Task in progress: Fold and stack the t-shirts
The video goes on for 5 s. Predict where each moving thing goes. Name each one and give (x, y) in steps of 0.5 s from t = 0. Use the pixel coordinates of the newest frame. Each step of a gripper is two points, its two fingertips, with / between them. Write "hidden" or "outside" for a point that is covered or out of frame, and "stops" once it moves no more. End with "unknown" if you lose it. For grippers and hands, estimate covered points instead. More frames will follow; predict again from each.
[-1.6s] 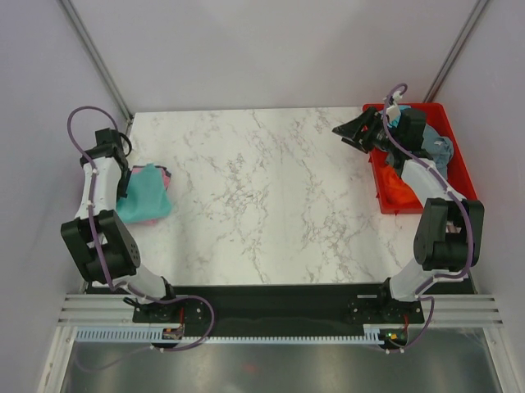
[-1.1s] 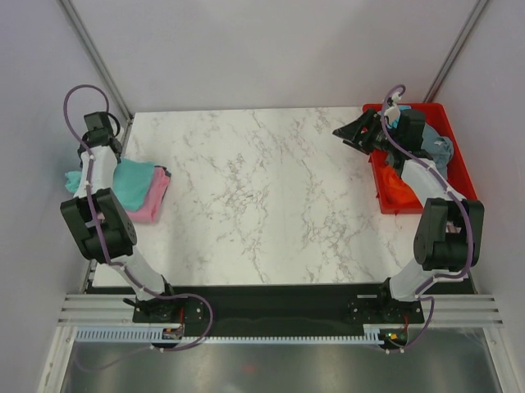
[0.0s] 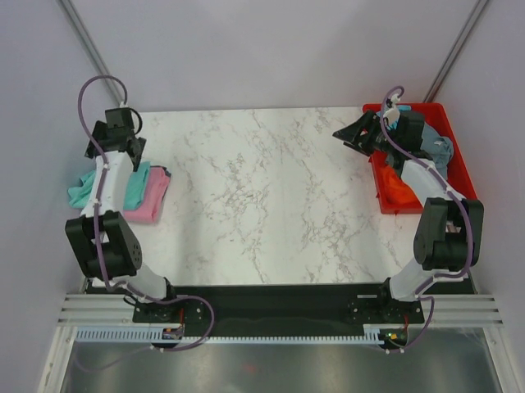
robot's left gripper: (93, 156)/(122, 165) (132, 142)/(163, 147) (152, 176)/(169, 180) (136, 173)/(152, 179) (131, 176)/(142, 180) (132, 179)/(143, 183) (132, 179)/(145, 183) (137, 182)/(143, 184) (142, 185)/(142, 185) (149, 183)/(149, 183) (135, 167)/(155, 175)
robot's right gripper: (335, 135)/(344, 142) (337, 138)/(349, 142) (336, 148)/(348, 153) (334, 147)/(344, 153) (333, 142)/(343, 149) stops

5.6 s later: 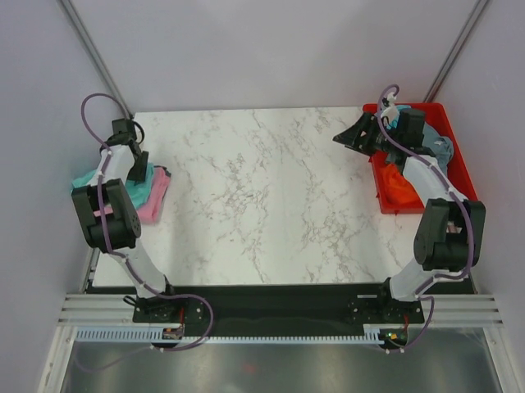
robot's left gripper: (115, 180)/(135, 183) (118, 172)/(138, 173) (124, 190)/(143, 190) (124, 190)/(141, 191) (117, 184)/(135, 186) (131, 193)/(147, 196) (133, 197)/(148, 201) (137, 199)/(140, 199) (140, 202)/(140, 202) (147, 200)/(147, 200) (151, 197)/(151, 197)
robot's right gripper: (335, 139)/(345, 145) (341, 144)/(355, 147) (342, 146)/(356, 150) (340, 147)/(353, 151) (338, 148)/(350, 152) (337, 146)/(348, 151) (337, 146)/(348, 151) (337, 146)/(347, 150) (337, 143)/(347, 148) stops

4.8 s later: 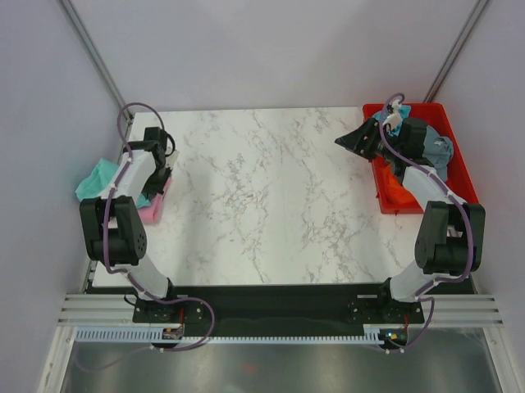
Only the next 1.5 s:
robot's left gripper: (150, 199)/(150, 199) (145, 174)/(172, 183) (161, 122)/(191, 128) (174, 151)/(200, 153)
robot's right gripper: (336, 141)/(346, 147) (338, 141)/(349, 145) (364, 139)/(389, 141) (396, 165)/(427, 174)

